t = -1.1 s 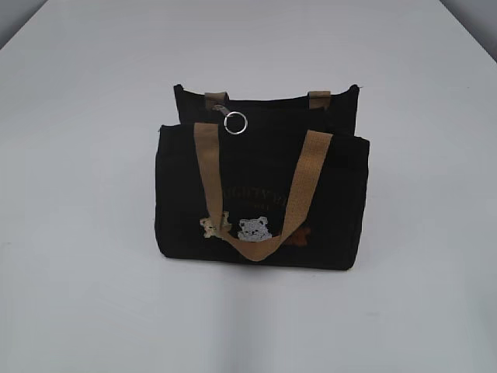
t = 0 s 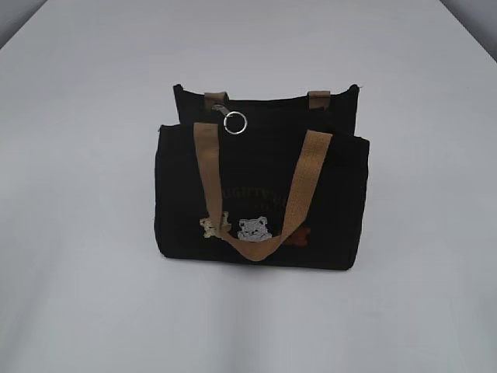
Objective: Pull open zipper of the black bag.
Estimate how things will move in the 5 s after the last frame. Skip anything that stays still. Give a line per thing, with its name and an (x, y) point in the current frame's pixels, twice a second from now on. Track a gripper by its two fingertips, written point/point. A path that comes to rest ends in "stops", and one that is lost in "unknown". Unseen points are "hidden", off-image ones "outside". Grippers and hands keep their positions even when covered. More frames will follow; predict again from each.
black bag with tan straps: (262, 181) (262, 181) (262, 180) (262, 179) (262, 180) (262, 180) (264, 180) (270, 181) (272, 181) (269, 180) (268, 180)
silver ring zipper pull: (233, 120) (233, 120) (233, 119) (234, 116) (235, 117) (235, 118) (240, 111) (290, 108) (353, 122) (340, 119) (337, 118)
robot's left gripper: outside (92, 142)/(107, 157) (136, 154)/(149, 180) (191, 165)/(197, 187) (198, 168)/(200, 173) (198, 168)/(200, 173) (198, 169)/(199, 173) (204, 163)/(206, 167) (196, 165)/(200, 172) (127, 161)/(143, 164) outside
robot's right gripper: outside outside outside outside (314, 94)/(328, 70) (224, 124)/(232, 98) (227, 111)/(227, 110) (279, 87)/(279, 87) (355, 123)/(361, 121) (421, 164)/(446, 163) outside

